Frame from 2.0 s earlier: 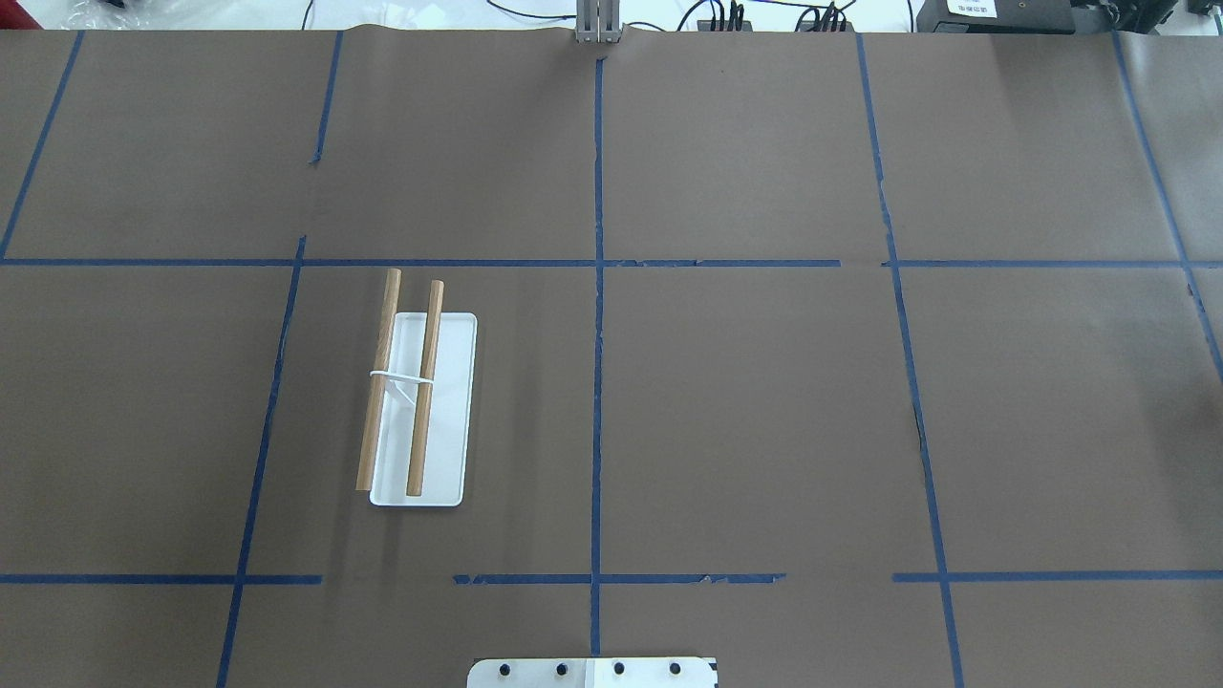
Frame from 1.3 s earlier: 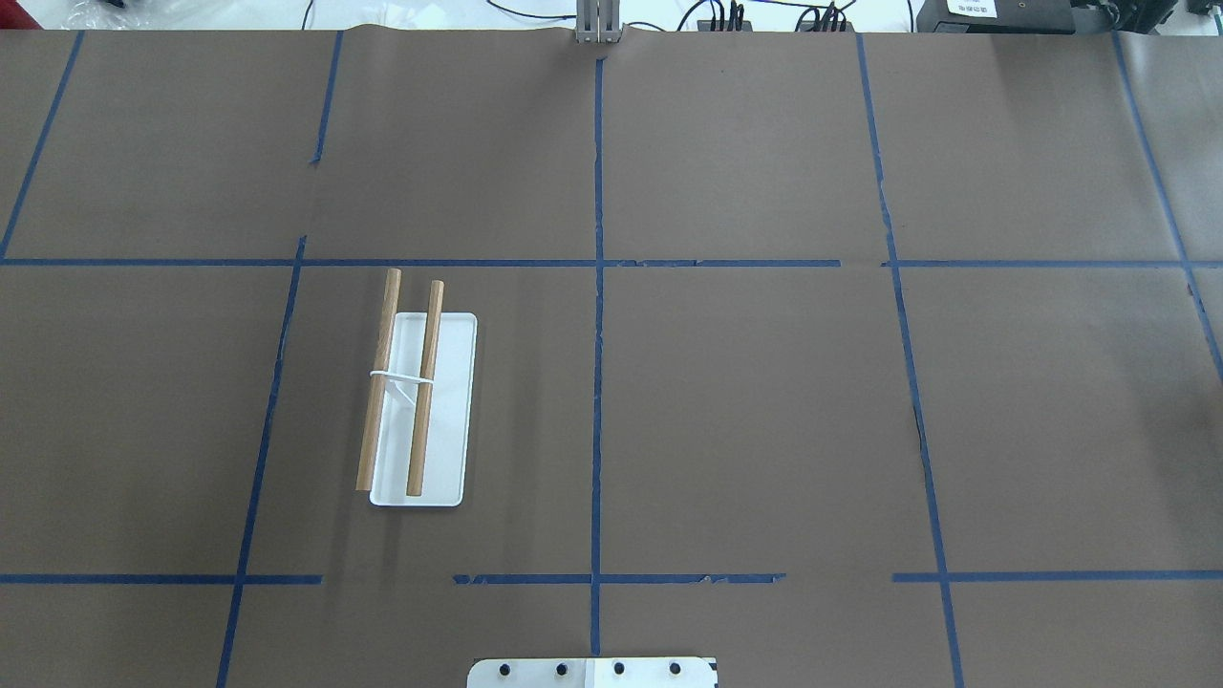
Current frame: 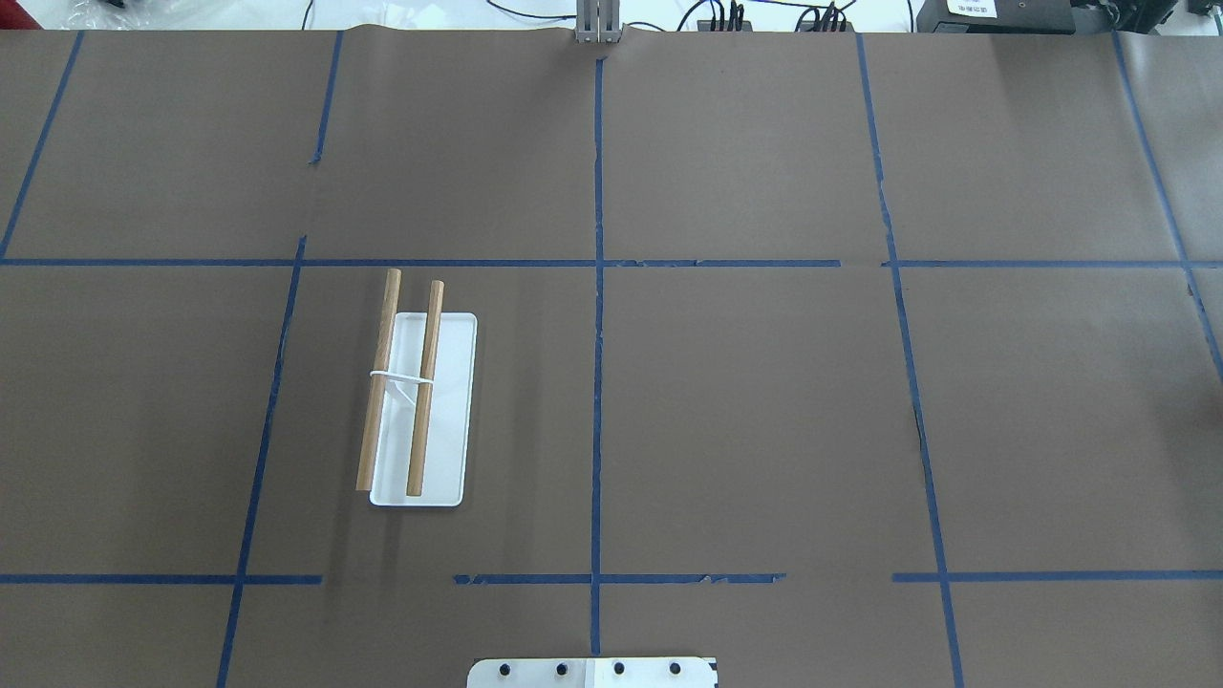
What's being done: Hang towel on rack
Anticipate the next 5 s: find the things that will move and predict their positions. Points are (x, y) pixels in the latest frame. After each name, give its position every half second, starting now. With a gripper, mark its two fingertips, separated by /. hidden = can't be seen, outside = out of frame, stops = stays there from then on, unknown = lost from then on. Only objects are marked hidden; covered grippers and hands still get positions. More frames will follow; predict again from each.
purple towel: hidden hidden hidden (1175, 300) (1040, 219) (854, 203) (740, 239) (635, 313) (589, 340) stops
robot's left gripper: outside outside outside outside outside (97, 99)/(162, 94) (286, 161)/(354, 118) (434, 221)/(497, 162) (492, 276)/(554, 218) (516, 307)/(575, 253) (541, 297)/(563, 277)
robot's right gripper: outside outside outside outside (1084, 170)/(1085, 168) (891, 151)/(893, 149) (764, 195)/(766, 192) (648, 276)/(650, 273) (610, 290)/(612, 287) stops

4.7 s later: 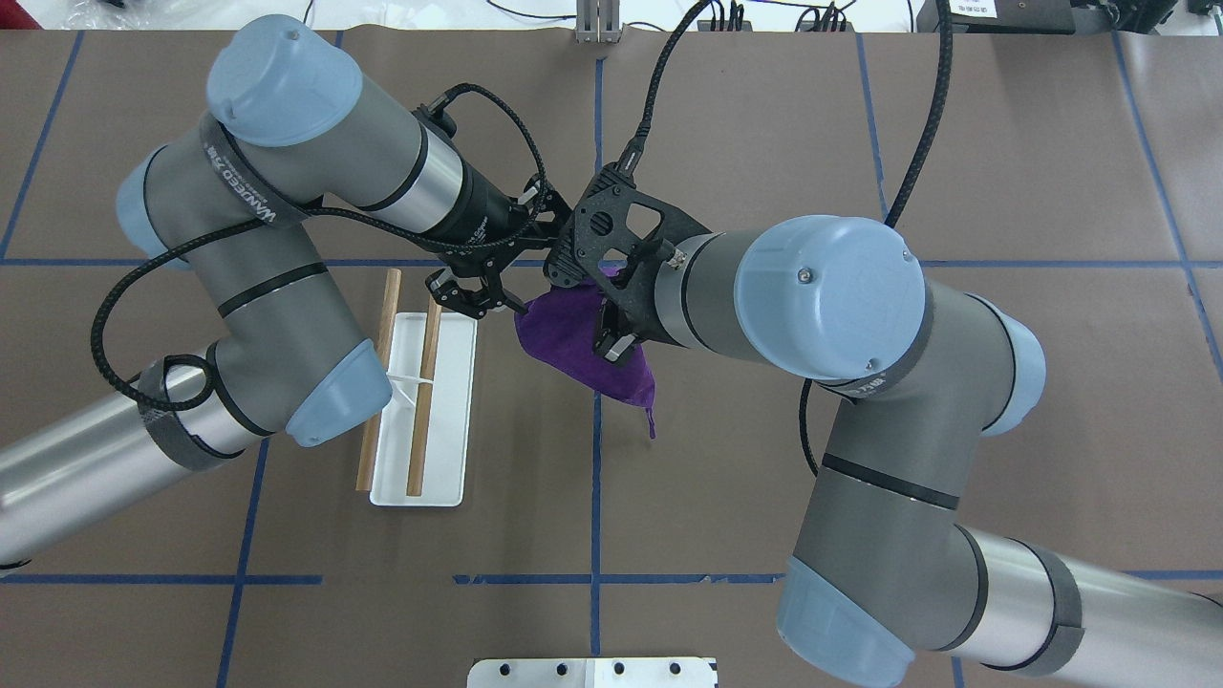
purple towel: (587, 340) (588, 339) (588, 338) (584, 341) (571, 355) (551, 367) (503, 366) (454, 365) (406, 348) (417, 348) (428, 348)
robot's left gripper: (527, 304)/(572, 263) (541, 296)/(561, 278) (545, 292)/(552, 286) (547, 289)/(549, 287) (540, 291)/(541, 290) (489, 302)/(491, 301) (413, 309)/(414, 308) (316, 317)/(318, 317) (286, 314)/(288, 314) (279, 314)/(281, 313) (251, 312)/(289, 308)
robot's right gripper: (608, 290)/(610, 287) (608, 290)/(610, 287) (609, 291)/(611, 287) (609, 290)/(611, 286) (607, 305)/(642, 255) (694, 275)/(749, 214) (837, 225)/(897, 183) (987, 178)/(1040, 139) (1059, 167)/(1107, 124) (1071, 161)/(1120, 119) (1082, 159)/(1132, 118)

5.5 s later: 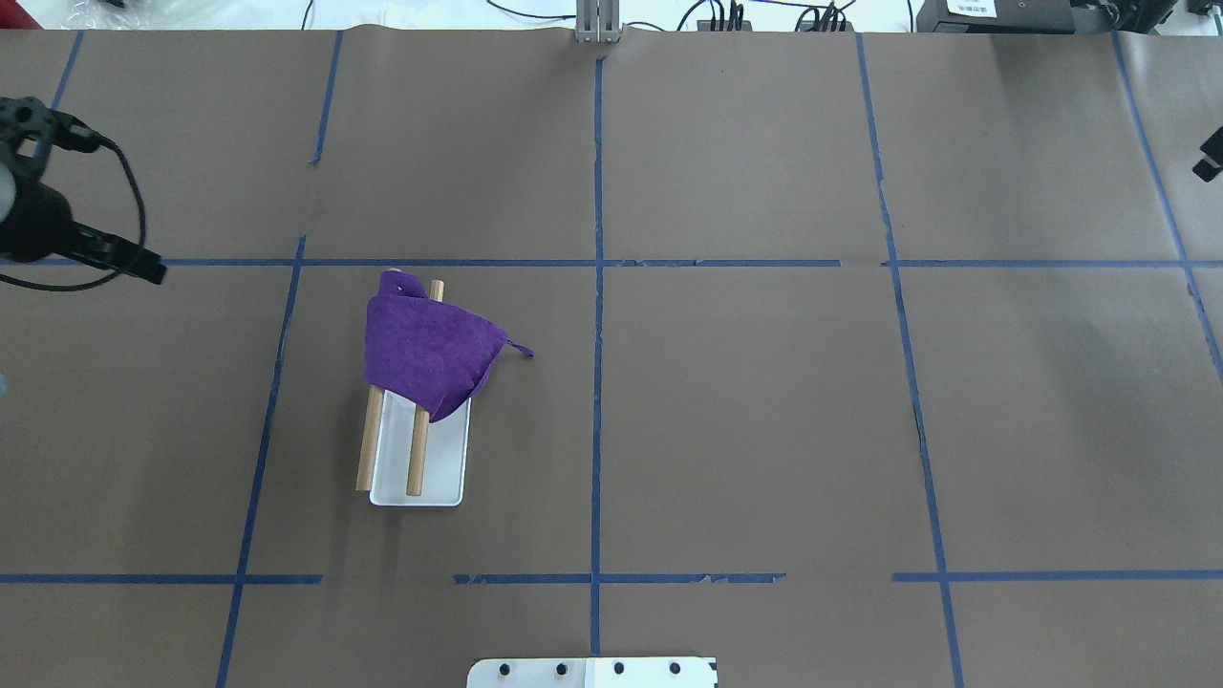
robot's left gripper: (91, 255)/(162, 276) outside outside outside outside outside outside stops
robot's right gripper: (1187, 175)/outside outside outside stops

